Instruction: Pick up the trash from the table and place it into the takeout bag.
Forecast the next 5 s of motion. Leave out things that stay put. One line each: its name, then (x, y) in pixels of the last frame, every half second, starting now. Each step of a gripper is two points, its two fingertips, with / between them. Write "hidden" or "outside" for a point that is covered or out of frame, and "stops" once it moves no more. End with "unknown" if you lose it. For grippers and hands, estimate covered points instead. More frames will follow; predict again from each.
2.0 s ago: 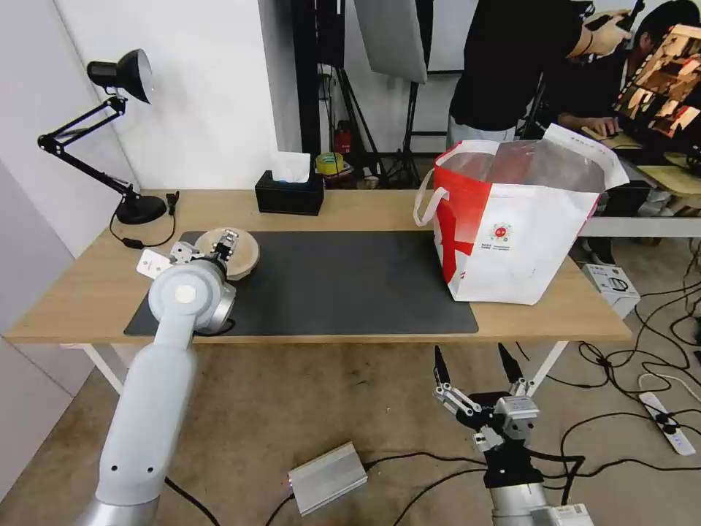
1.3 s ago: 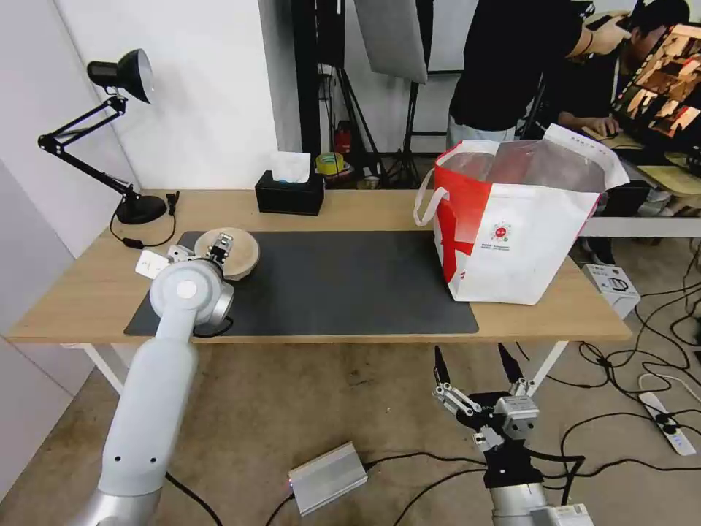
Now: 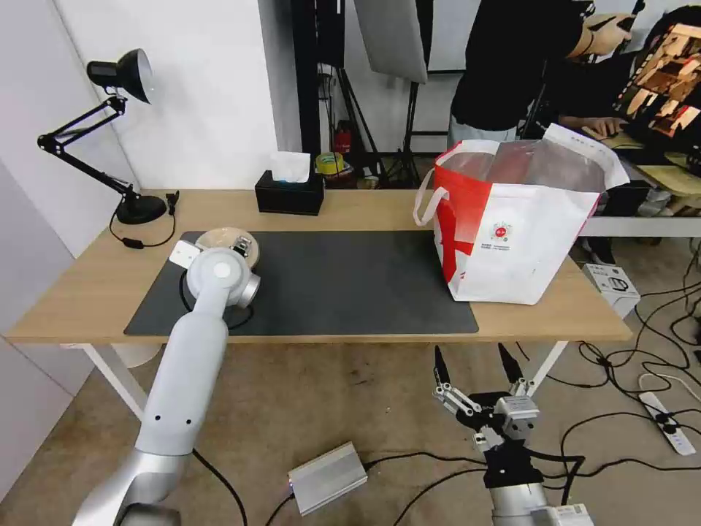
beige paper bowl: (227, 254) (227, 254) (232, 251) (239, 247) (245, 243) (257, 239) (266, 224) (293, 191) (325, 154) (358, 122) (396, 110)
robot's left gripper: (224, 282)/(243, 245) (226, 283)/(245, 246) (233, 278)/(249, 248) (236, 269)/(242, 259) (240, 265)/(240, 264) (251, 259)/(252, 258) (254, 247)/(254, 246) (278, 214)/(278, 213) (308, 175)/(308, 174) (345, 148)/(345, 147) (377, 134)/(377, 133)

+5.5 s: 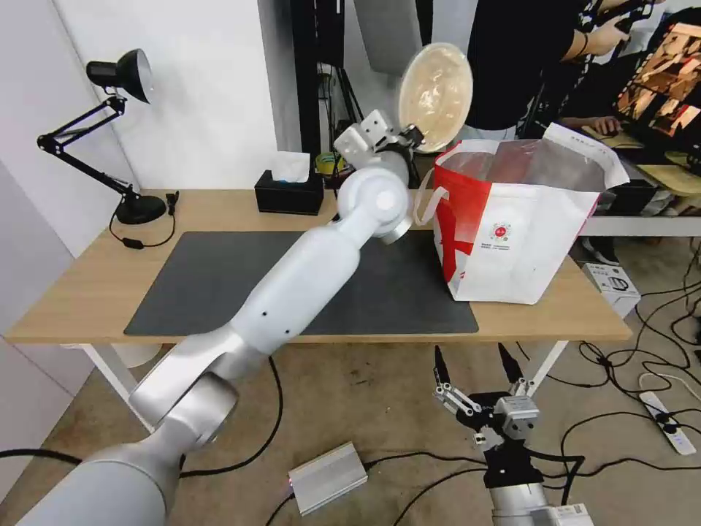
beige paper bowl: (435, 98) (453, 91) (468, 101) (475, 124) (479, 142) (481, 156) (482, 165) (481, 170) hidden hidden hidden
robot's left gripper: (414, 125)/(414, 124) (430, 115)/(431, 115) (441, 128)/(442, 128) (450, 146)/(451, 146) (452, 163)/(452, 163) (455, 173)/(456, 173) (453, 164)/(476, 160) (441, 162)/(490, 154) (437, 131)/(489, 125) (421, 91)/(477, 88) (392, 69)/(450, 72)

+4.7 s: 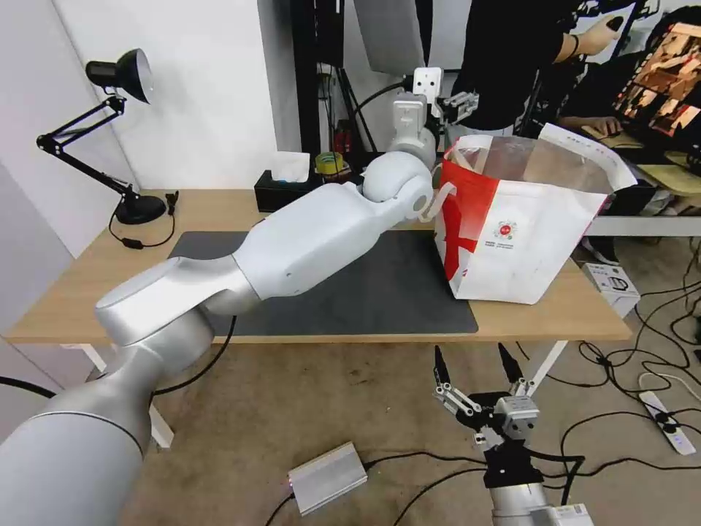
robot's left gripper: (415, 79)/(471, 79) (379, 71)/(437, 75) (347, 105)/(404, 110) (276, 131)/(333, 130) (241, 156)/(298, 155) (223, 198)/(282, 199) (228, 240)/(290, 242) (231, 288)/(298, 291) (205, 312)/(279, 312) (188, 331)/(261, 325) (202, 349)/(272, 342)

